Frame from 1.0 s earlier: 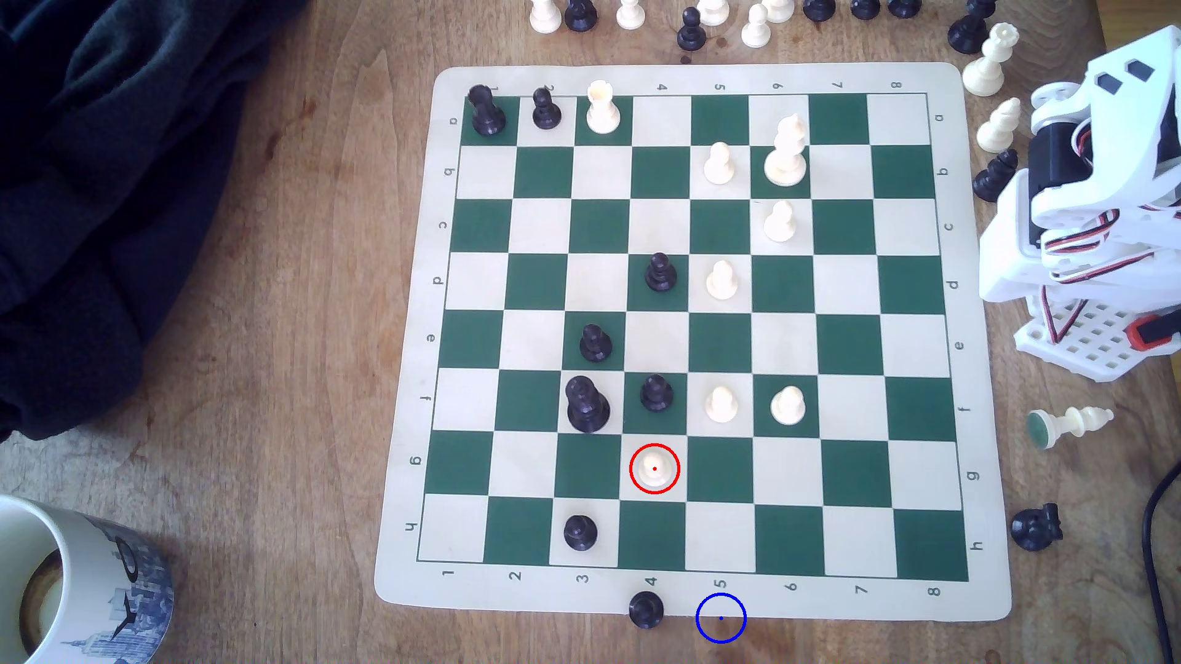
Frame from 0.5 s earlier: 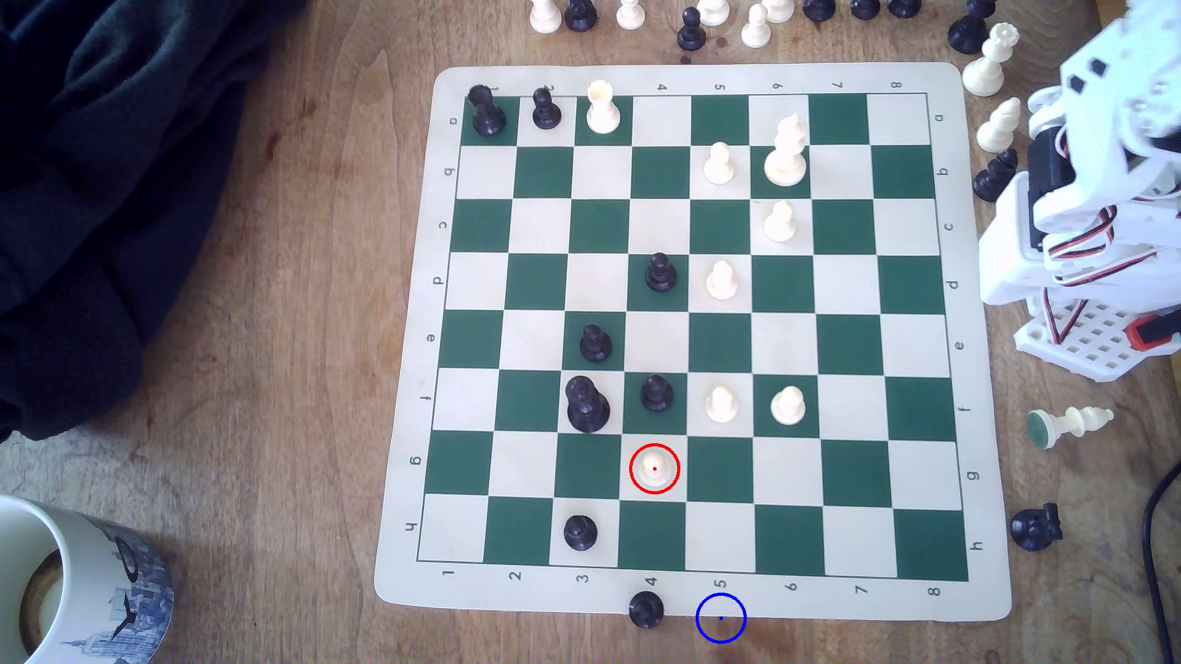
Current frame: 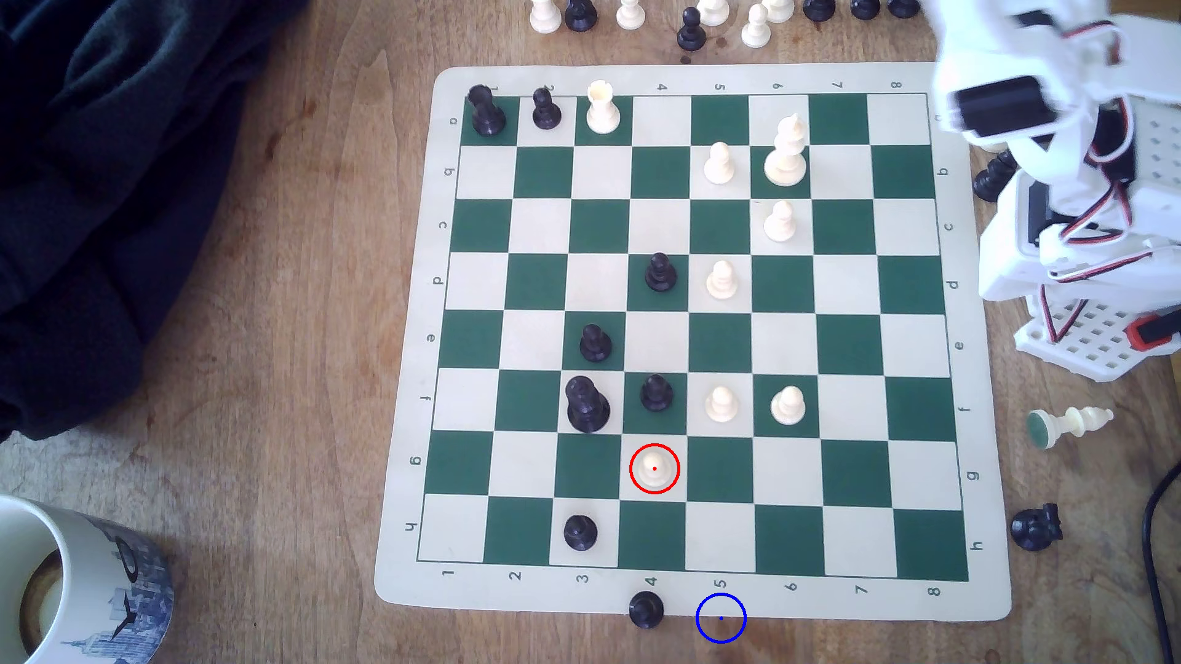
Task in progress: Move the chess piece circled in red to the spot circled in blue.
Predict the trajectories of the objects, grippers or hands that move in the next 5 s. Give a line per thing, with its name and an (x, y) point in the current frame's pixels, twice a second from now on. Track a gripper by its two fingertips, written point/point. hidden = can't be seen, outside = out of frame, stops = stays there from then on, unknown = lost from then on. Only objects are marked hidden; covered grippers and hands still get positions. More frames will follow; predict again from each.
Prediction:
gripper: outside (678, 58)/(678, 58) (719, 238)/(714, 237) (722, 344)/(702, 351) (691, 416)/(657, 426) (687, 439)/(648, 452) (667, 454)/(630, 465) (669, 465)/(635, 477) (663, 469)/(633, 480) (661, 470)/(638, 478) (664, 469)/(645, 476)

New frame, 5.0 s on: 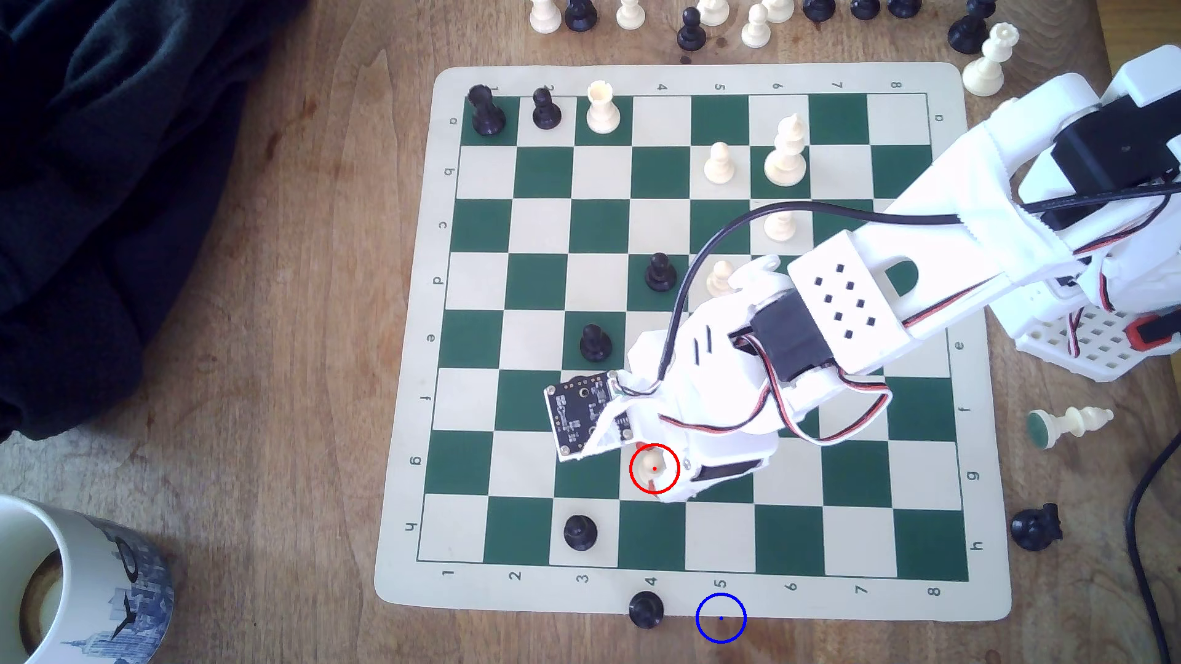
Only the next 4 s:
white chess pawn: (653, 467) (651, 467) (651, 481) hidden hidden hidden hidden hidden (721, 618)
gripper: (664, 469)/(645, 476) (667, 473)/(657, 477) (673, 510)/(663, 514) (729, 608)/(721, 616) (731, 616)/(723, 624) (737, 619)/(729, 627) (738, 596)/(709, 621) (788, 501)/(755, 522) (673, 326)/(672, 326)

